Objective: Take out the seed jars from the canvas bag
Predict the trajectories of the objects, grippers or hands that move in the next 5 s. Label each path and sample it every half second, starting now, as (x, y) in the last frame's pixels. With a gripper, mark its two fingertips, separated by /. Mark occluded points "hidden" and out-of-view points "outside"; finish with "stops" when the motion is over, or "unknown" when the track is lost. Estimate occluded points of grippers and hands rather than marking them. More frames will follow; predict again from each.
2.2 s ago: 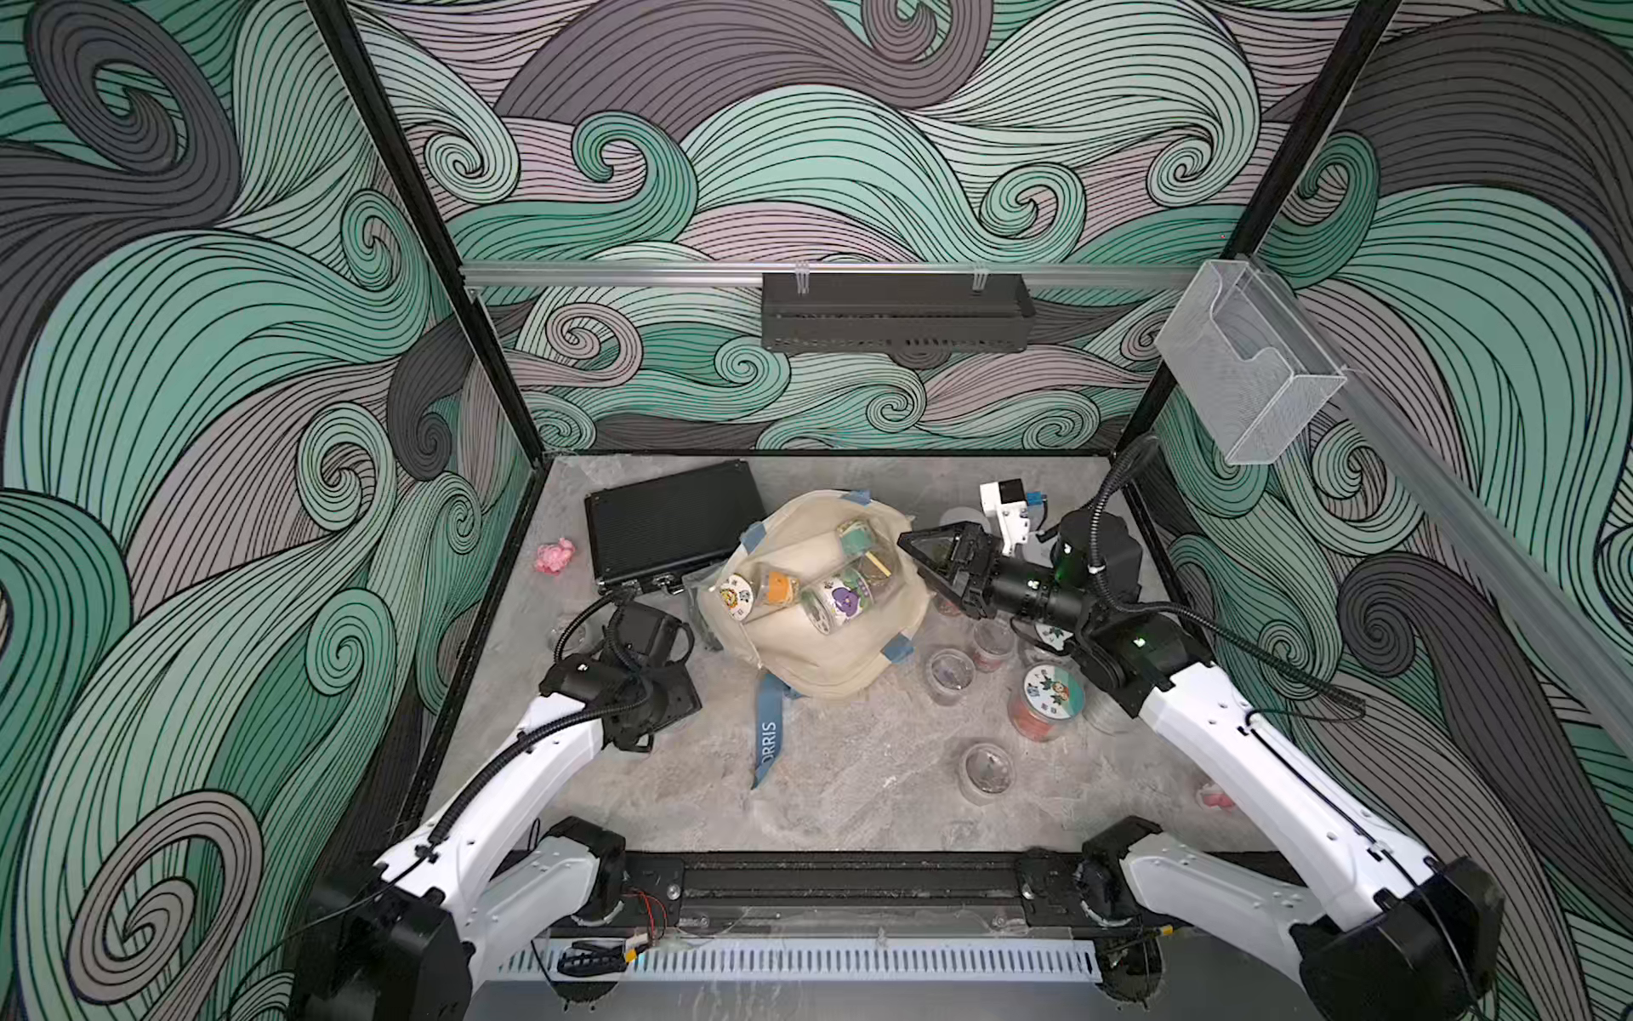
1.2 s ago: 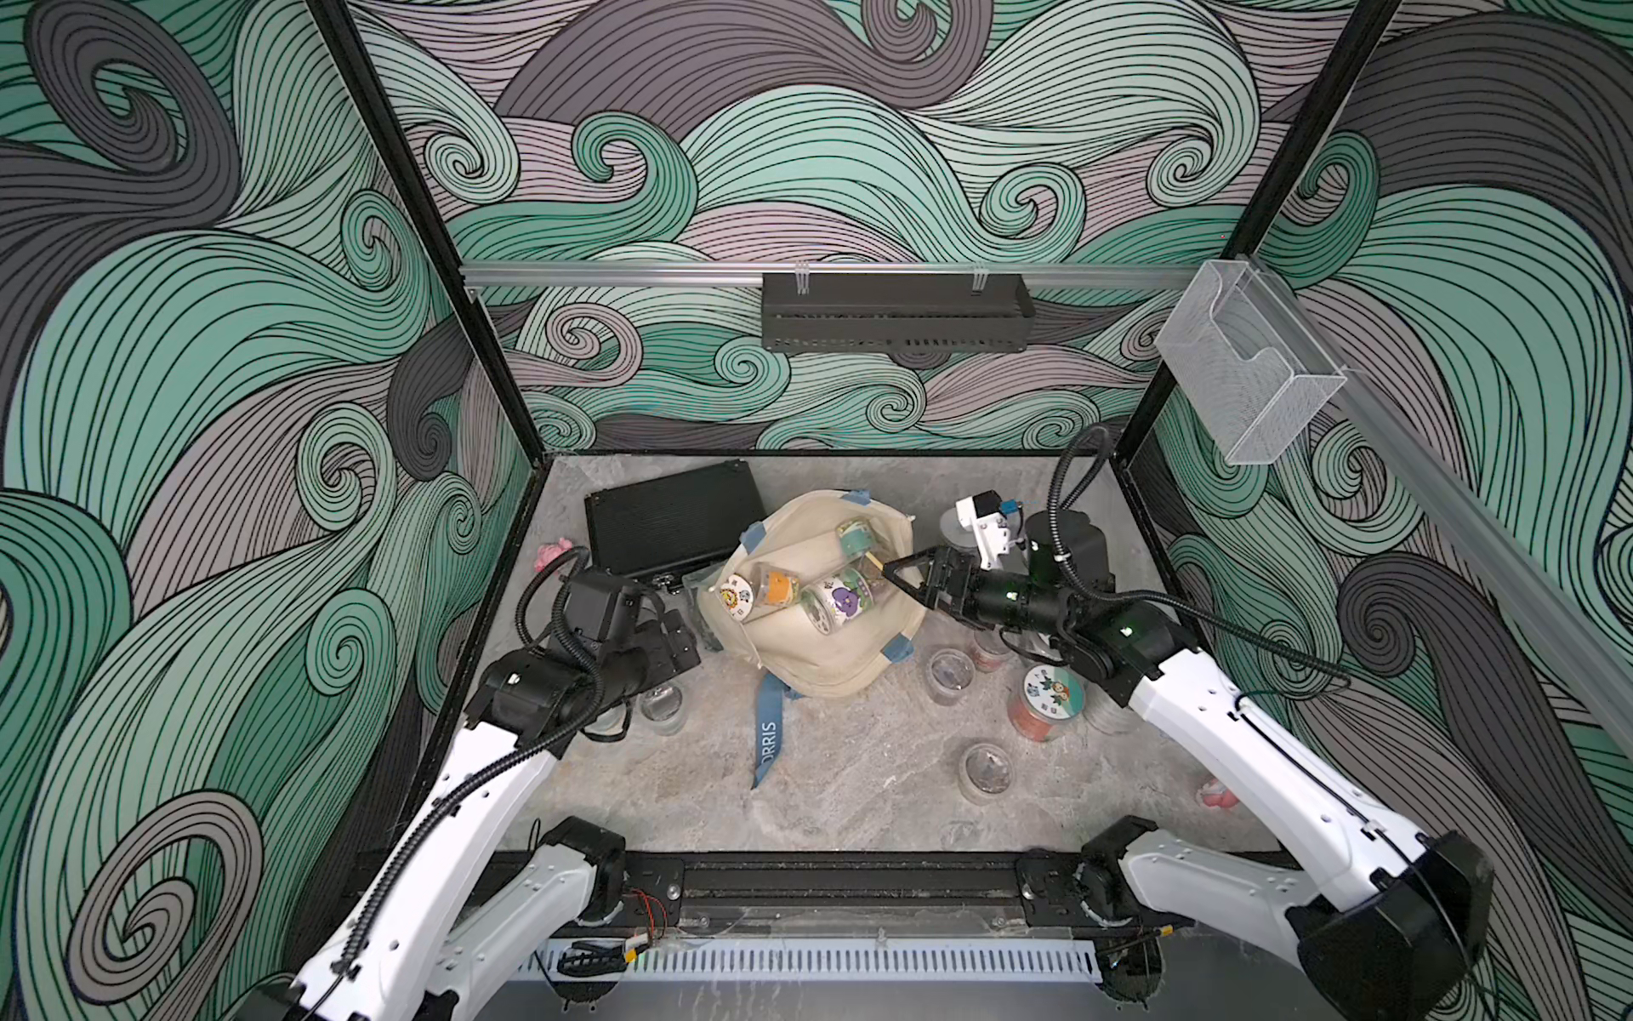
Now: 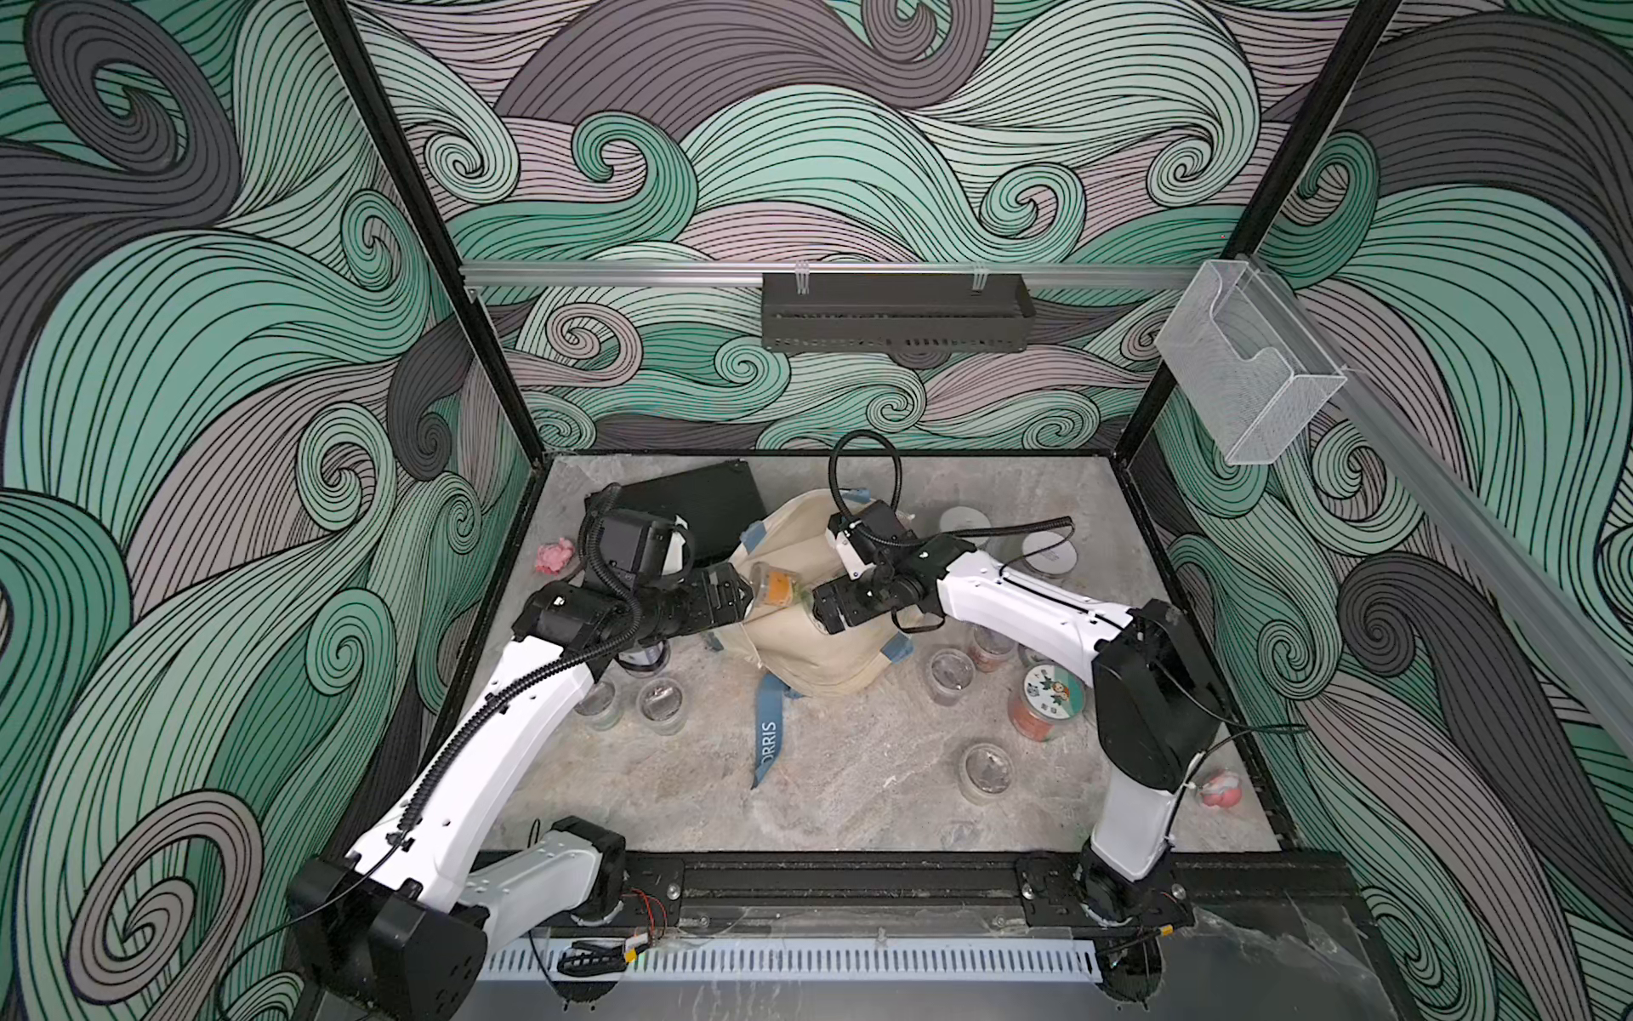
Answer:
seed jar with purple and green printed lid: (832, 597) (829, 596) (827, 595) (828, 587) (831, 577) (826, 576) (812, 588) (799, 600) (795, 604) (790, 613) (786, 620)
robot's left gripper: (687, 613)/(750, 594) (690, 614)/(752, 595) (691, 614)/(753, 596) (691, 614)/(753, 597) (684, 607)/(747, 593) (694, 582)/(757, 587) (744, 571)/(801, 614) (767, 576)/(818, 635) (778, 585)/(818, 635) (773, 587)/(816, 634) (804, 648)/(846, 696)
robot's right gripper: (818, 612)/(871, 590) (812, 605)/(863, 579) (819, 602)/(872, 578) (817, 618)/(868, 593) (821, 605)/(866, 586) (838, 575)/(878, 580) (829, 574)/(845, 595) (804, 612)/(816, 629) (797, 619)/(810, 636) (805, 613)/(826, 630) (925, 584)/(963, 603)

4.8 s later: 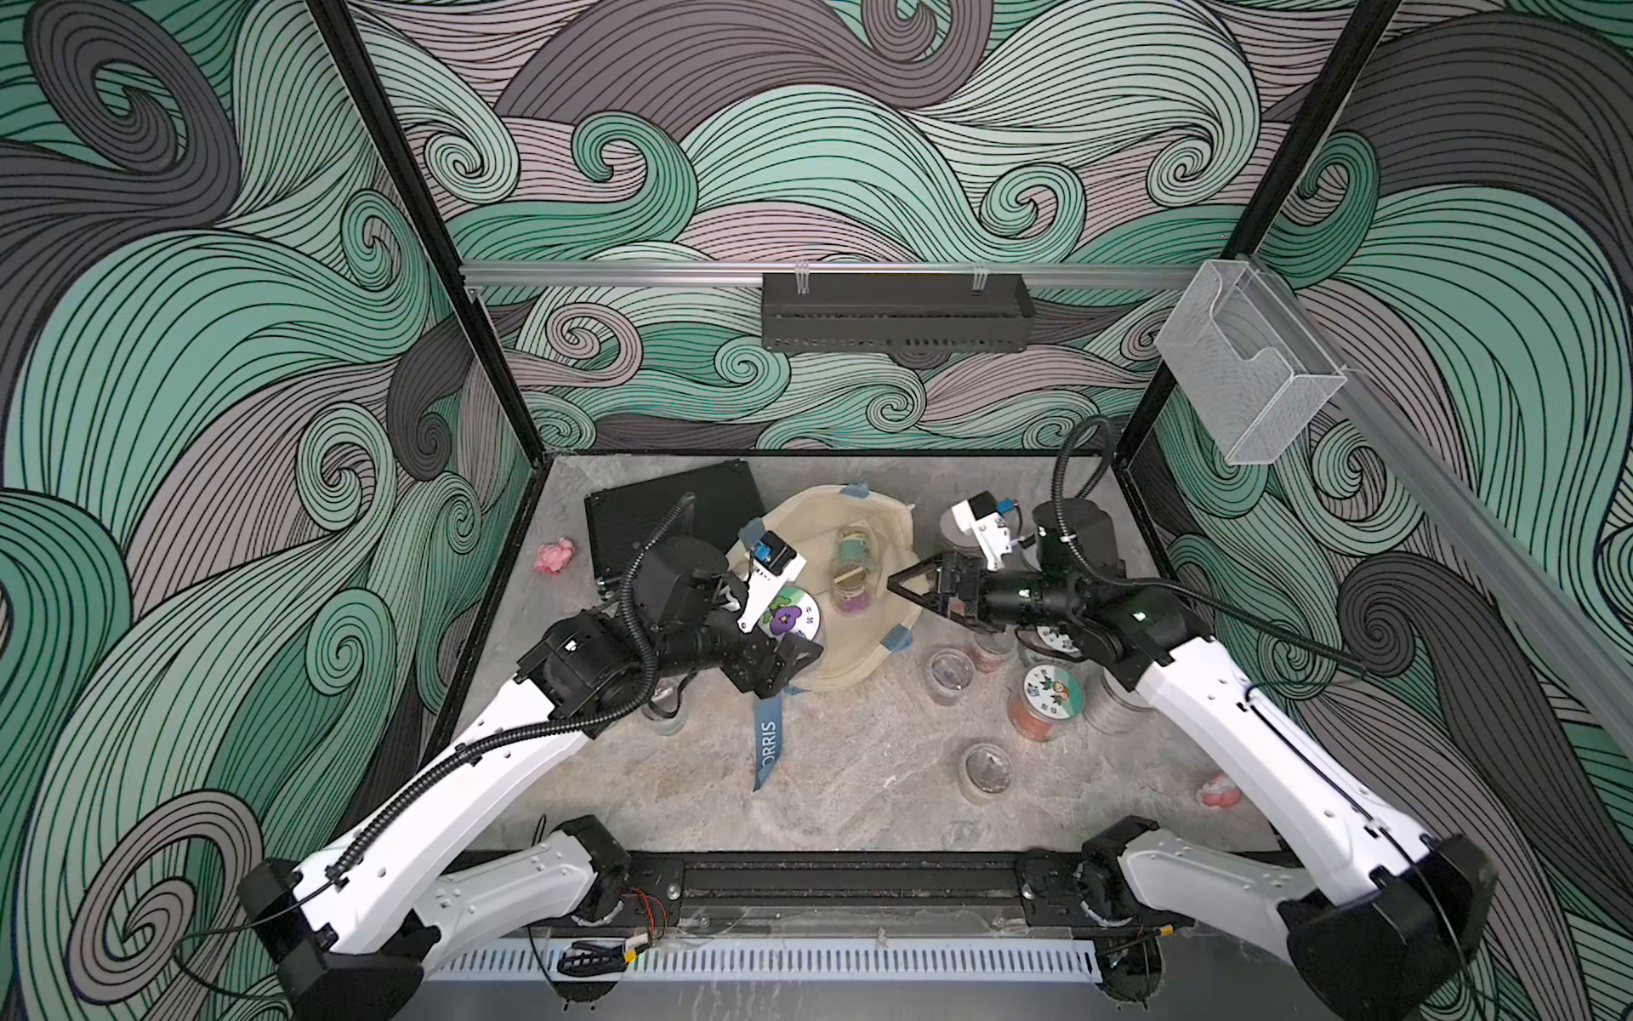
seed jar with purple and green printed lid: (786, 620) hidden hidden hidden (873, 738) stops
robot's left gripper: (773, 607)/(817, 650) (852, 695)/(893, 747) (853, 713)/(895, 757) (848, 696)/(902, 747) (738, 604)/(805, 638) (676, 598)/(742, 613) (670, 595)/(732, 599) (677, 579)/(736, 578) (685, 569)/(748, 569) (687, 572)/(750, 572) (688, 583)/(750, 583)
robot's right gripper: (887, 585)/(920, 601) (935, 592)/(976, 612) (936, 598)/(979, 617) (932, 598)/(976, 616) (865, 590)/(918, 584) (827, 595)/(879, 575) (826, 587)/(872, 563) (831, 583)/(864, 566) (832, 567)/(862, 553) (827, 577)/(871, 556) (837, 588)/(867, 575)

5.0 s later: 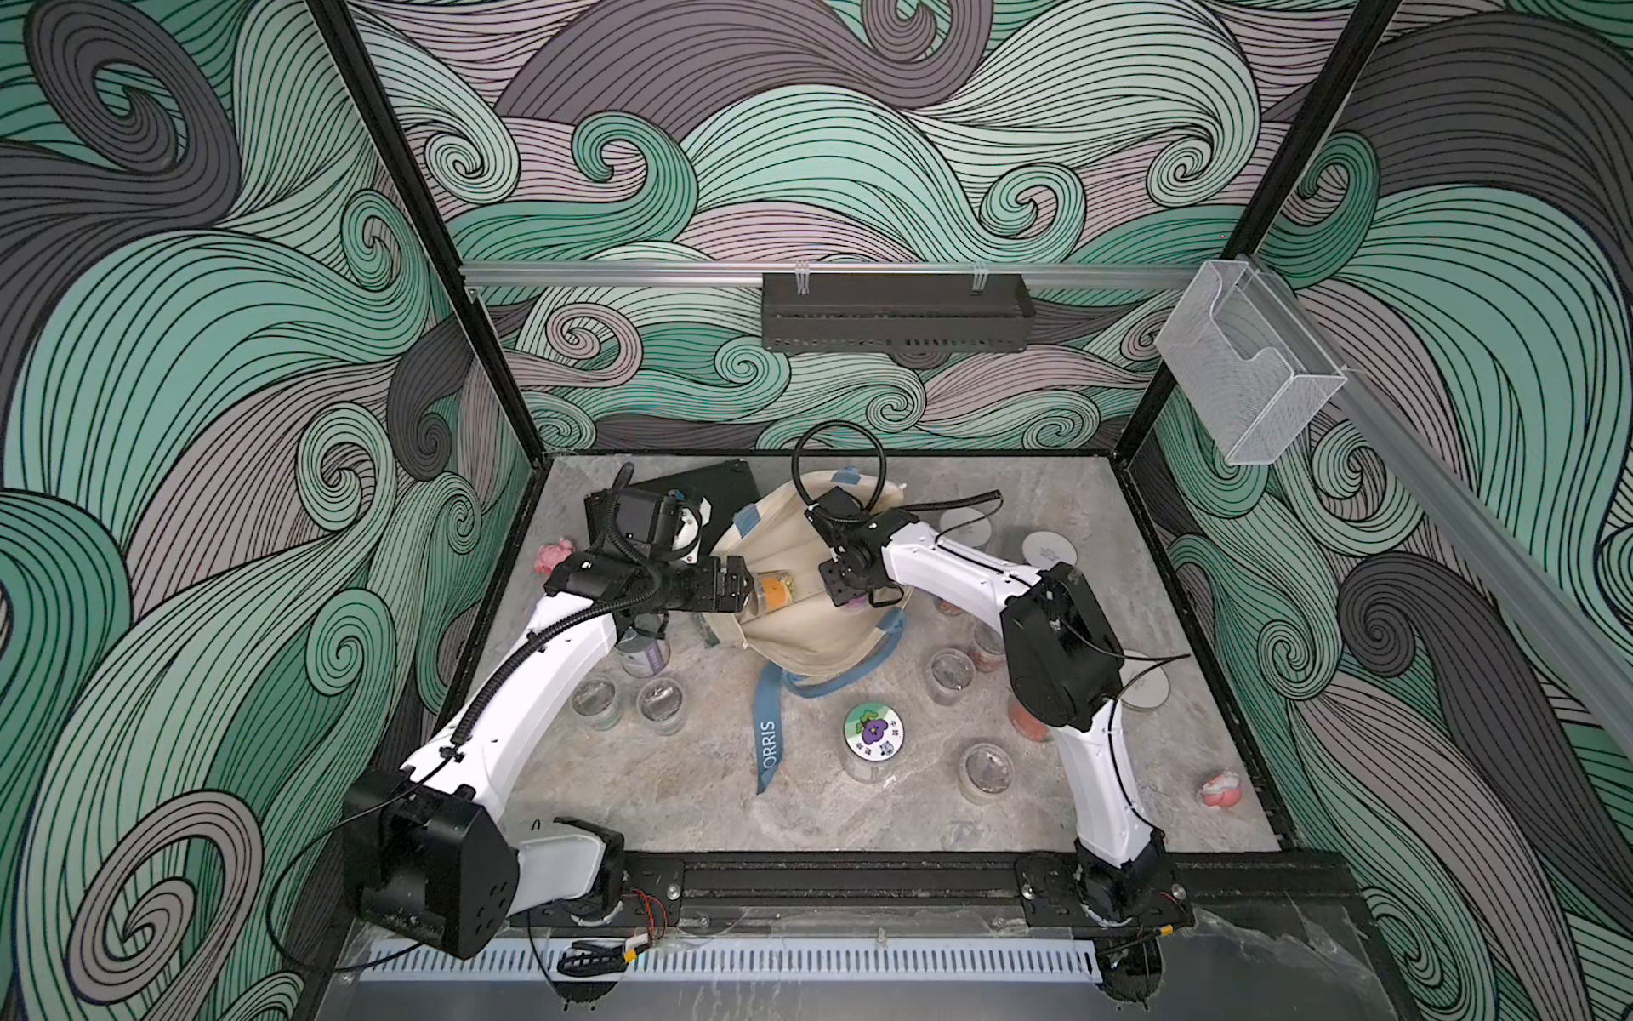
small clear jar with pink label: hidden hidden (840, 549) (813, 532) (799, 538) (792, 545) (788, 551) (785, 556) (760, 592) (707, 664) hidden
robot's left gripper: (688, 583)/(750, 583) (685, 573)/(748, 576) (725, 550)/(785, 570) (757, 551)/(814, 588) (770, 544)/(823, 583) (773, 534)/(822, 573) (778, 534)/(820, 568) (780, 544)/(815, 571) (736, 588)/(777, 607) (670, 696)/(717, 695) (669, 761)/(718, 752)
robot's right gripper: (837, 588)/(867, 575) (833, 557)/(864, 549) (835, 525)/(851, 540) (815, 512)/(815, 534) (806, 522)/(802, 544) (798, 532)/(795, 554) (792, 537)/(790, 559) (791, 535)/(789, 565) (863, 531)/(882, 560) (883, 552)/(909, 579) (897, 558)/(921, 585)

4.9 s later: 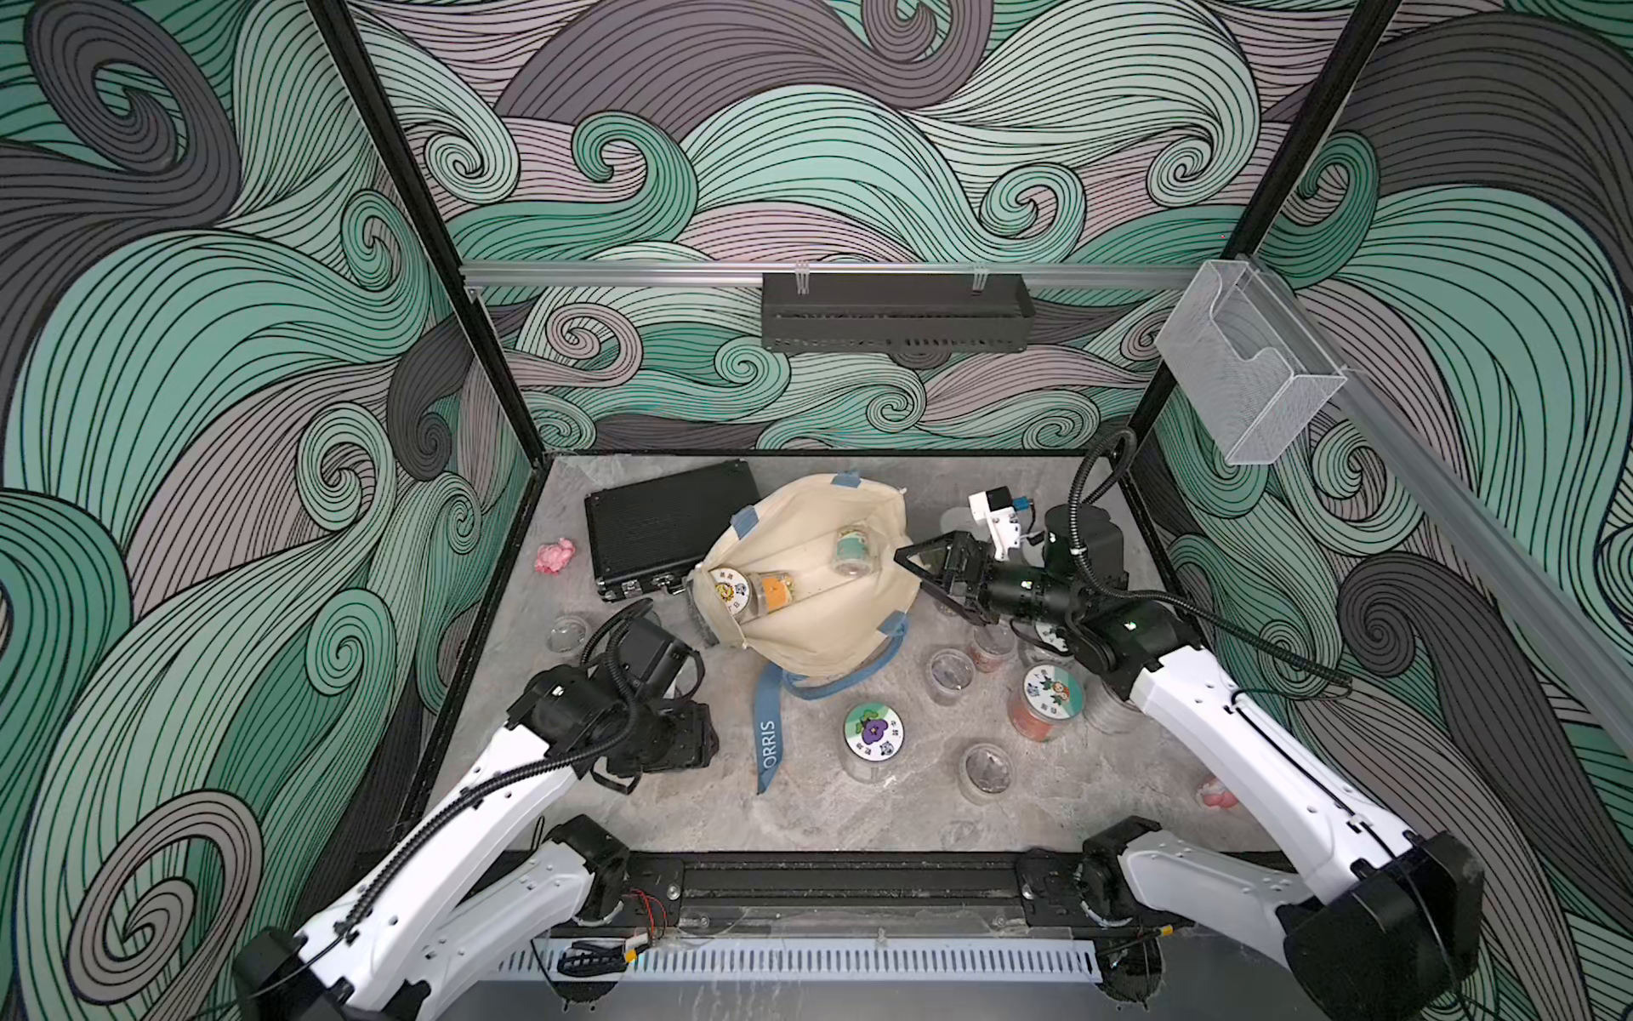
robot's left gripper: (666, 756)/(714, 748) (676, 783)/(725, 768) (659, 782)/(730, 760) (645, 706)/(720, 684) (675, 617)/(742, 618) (694, 642)/(736, 641) (709, 656)/(742, 654) stops
robot's right gripper: (896, 556)/(921, 583) (904, 554)/(925, 582) (910, 552)/(928, 580) (902, 569)/(931, 583) (834, 620)/(869, 614) (820, 630)/(861, 618) (783, 602)/(827, 592) (770, 609)/(819, 597) (754, 600)/(799, 589) (753, 594)/(798, 582) (759, 606)/(806, 593)

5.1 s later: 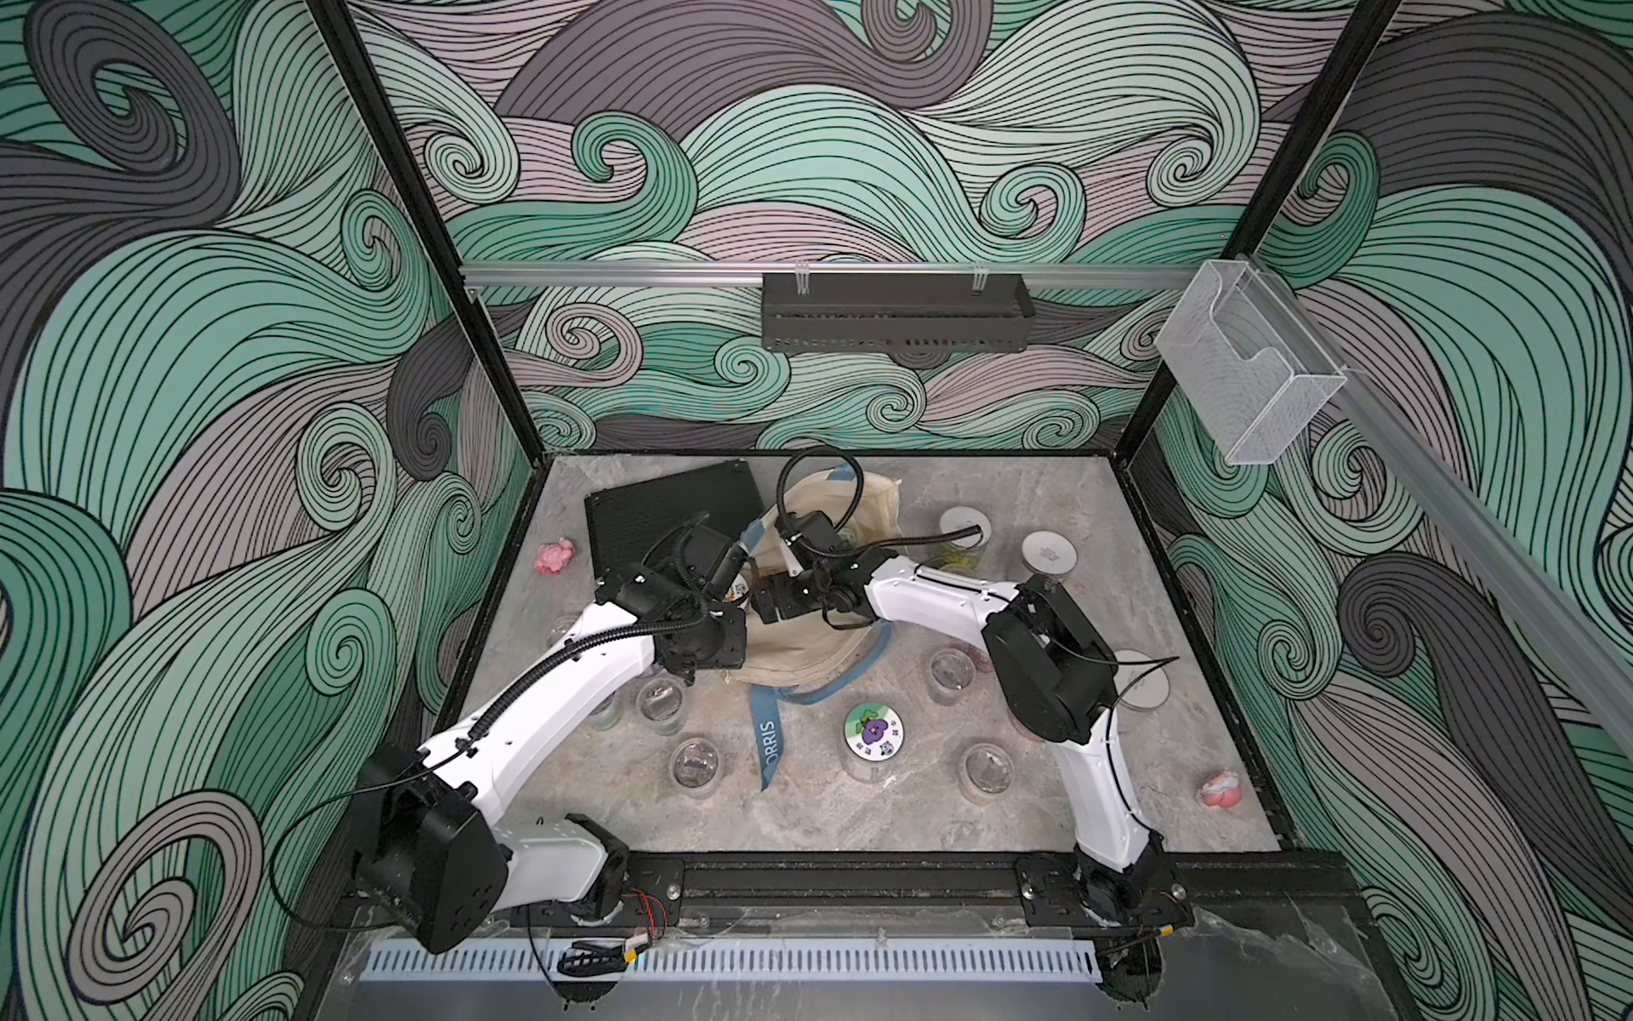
small clear jar with orange label: hidden hidden (773, 582) (812, 557) (803, 560) (797, 577) (795, 596) (792, 613) (791, 687) hidden hidden
robot's left gripper: (707, 653)/(739, 651) (708, 648)/(740, 647) (705, 649)/(742, 648) (692, 612)/(762, 615) (731, 590)/(792, 618) (758, 594)/(812, 640) (771, 594)/(813, 634) (778, 601)/(813, 632) (774, 684)/(809, 716) (789, 772)/(825, 805) (805, 775)/(842, 805)
robot's right gripper: (754, 602)/(803, 588) (745, 595)/(792, 584) (758, 587)/(793, 580) (804, 552)/(834, 558) (802, 562)/(815, 581) (797, 596)/(806, 613) (789, 610)/(799, 626) (788, 608)/(804, 629) (884, 582)/(917, 600) (901, 600)/(939, 618) (903, 599)/(941, 617)

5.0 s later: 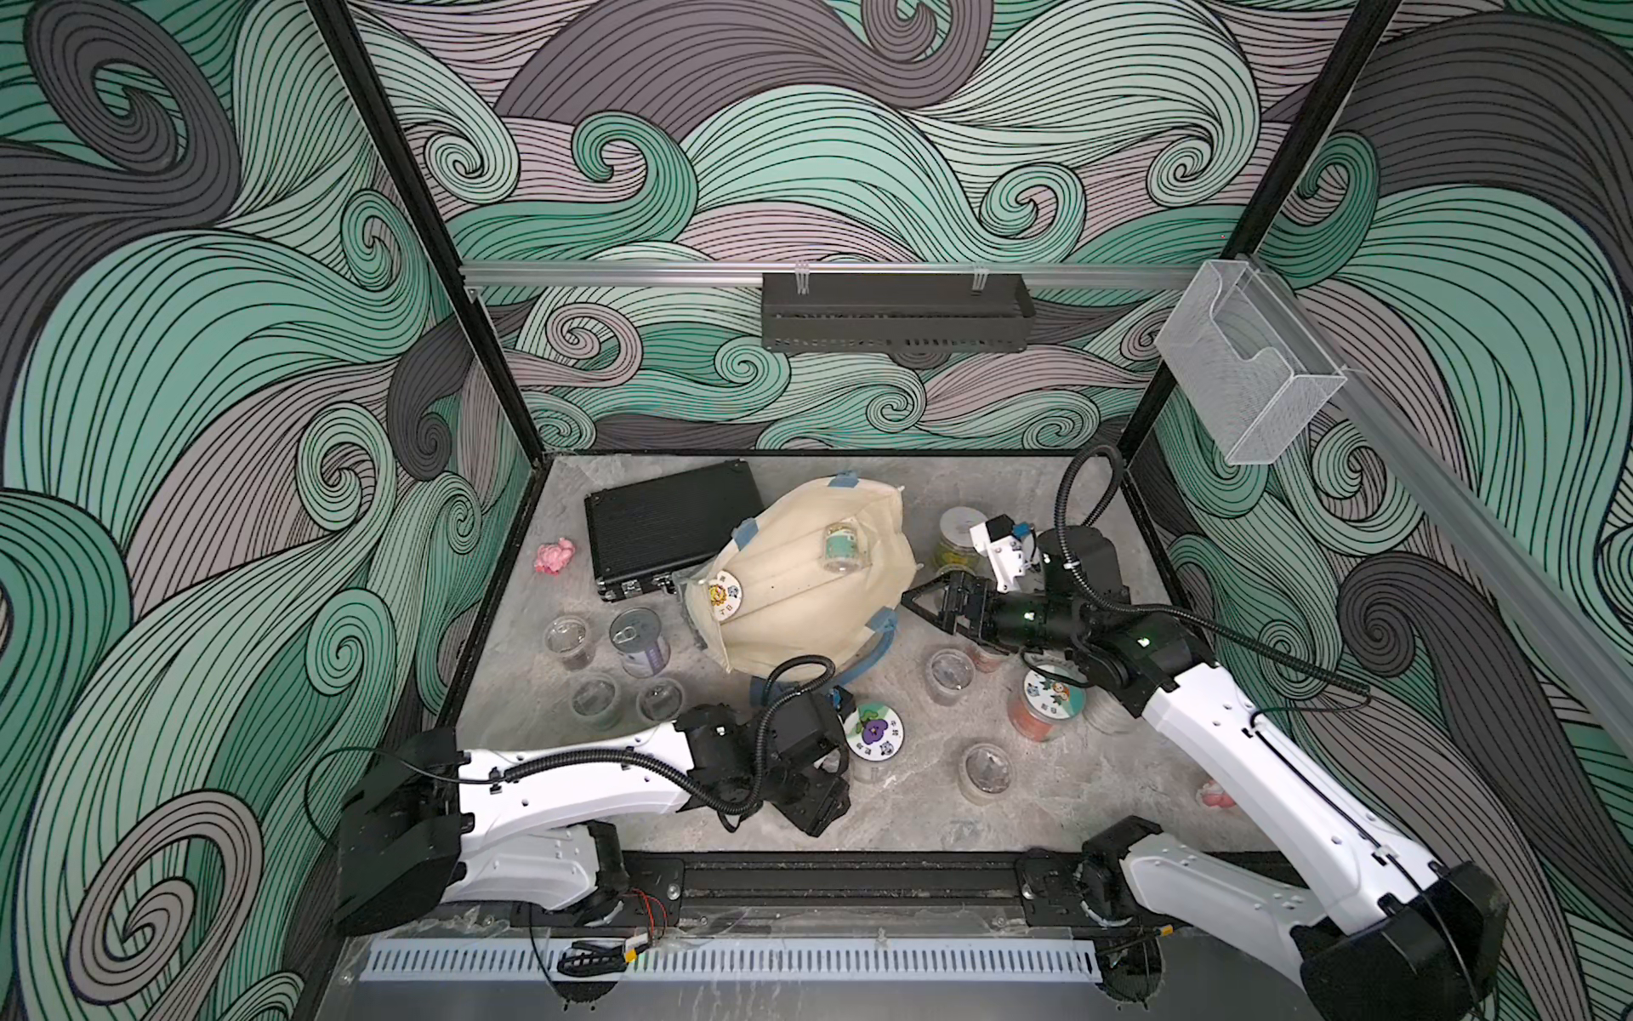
seed jar with purple and green printed lid: (873, 738) (890, 725) (916, 707) stops
robot's left gripper: (805, 775)/(842, 805) (826, 755)/(863, 787) (861, 741)/(898, 773) (831, 755)/(880, 797) (820, 705)/(881, 755) (670, 603)/(745, 618) (686, 609)/(723, 611) (709, 623)/(715, 624) stops
robot's right gripper: (903, 599)/(941, 617) (904, 599)/(942, 617) (916, 600)/(953, 618) (917, 600)/(954, 618) (916, 600)/(954, 619) (854, 596)/(898, 603) (774, 583)/(824, 593) (726, 593)/(778, 602) (746, 608)/(800, 614) (764, 591)/(819, 600) (724, 578)/(774, 592)

